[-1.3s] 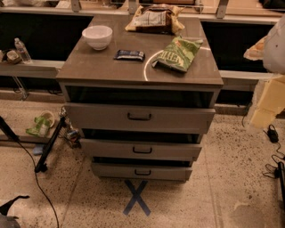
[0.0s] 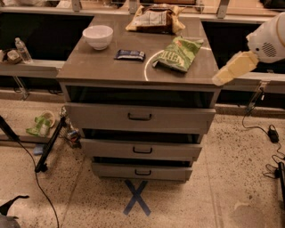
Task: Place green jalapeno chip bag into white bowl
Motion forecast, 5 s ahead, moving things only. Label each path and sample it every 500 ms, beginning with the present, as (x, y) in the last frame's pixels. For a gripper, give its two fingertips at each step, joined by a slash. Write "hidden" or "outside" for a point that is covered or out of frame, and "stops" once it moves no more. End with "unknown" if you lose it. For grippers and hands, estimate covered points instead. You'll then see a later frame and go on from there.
green jalapeno chip bag: (178, 54) (178, 54) (178, 54) (178, 54) (178, 54) (178, 54) (175, 54) (171, 52) (167, 45) (156, 28) (148, 20)
robot gripper: (215, 82)/(238, 54) (209, 77)/(232, 51) (199, 75)/(221, 52) (184, 71)/(199, 48) (170, 66)/(177, 43) (164, 68)/(175, 46) (164, 67)/(172, 51) (165, 63)/(169, 55) (161, 53)/(165, 47) (151, 37)/(155, 31) (142, 28)/(146, 22)

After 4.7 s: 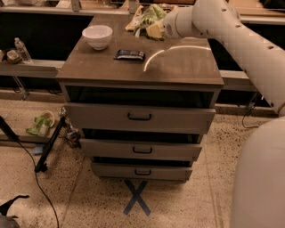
green jalapeno chip bag: (153, 22) (145, 18) (138, 16) (125, 17) (112, 16) (104, 16) (98, 17) (96, 19) (96, 21) stops
robot gripper: (147, 32)/(151, 25) (140, 27)/(143, 21) (133, 24)/(137, 19) (120, 25)/(123, 19) (108, 24)/(111, 18) (99, 23)/(102, 18) (93, 24)/(97, 19) (91, 25)/(94, 19) (84, 28)/(95, 13) (84, 25)/(97, 8) (104, 16)/(112, 4)

